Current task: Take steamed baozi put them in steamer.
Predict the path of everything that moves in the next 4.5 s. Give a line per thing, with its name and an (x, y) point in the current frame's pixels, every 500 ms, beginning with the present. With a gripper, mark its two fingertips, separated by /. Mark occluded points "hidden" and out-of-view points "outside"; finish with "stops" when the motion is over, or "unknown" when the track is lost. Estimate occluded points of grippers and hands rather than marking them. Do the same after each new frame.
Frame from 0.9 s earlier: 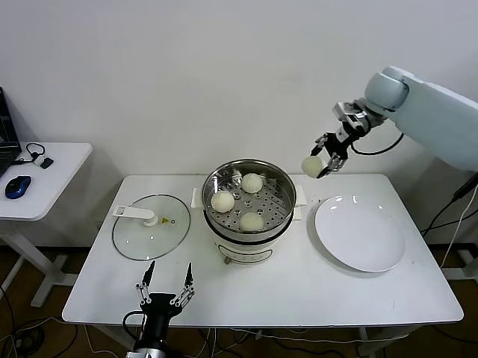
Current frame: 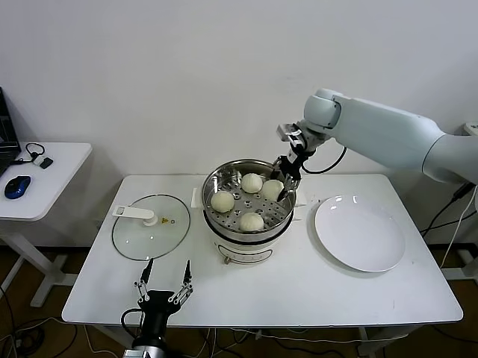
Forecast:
white steamed baozi: (273, 190) (272, 194) (272, 198) stops
robot's right gripper: (268, 186)/(276, 203) (268, 197)/(275, 213) (269, 196)/(276, 213) (265, 189)/(273, 211) (266, 177)/(274, 200) (279, 159)/(283, 183) (292, 154)/(286, 180) (321, 156)/(300, 177) (351, 207)/(323, 219) (358, 240)/(330, 246)

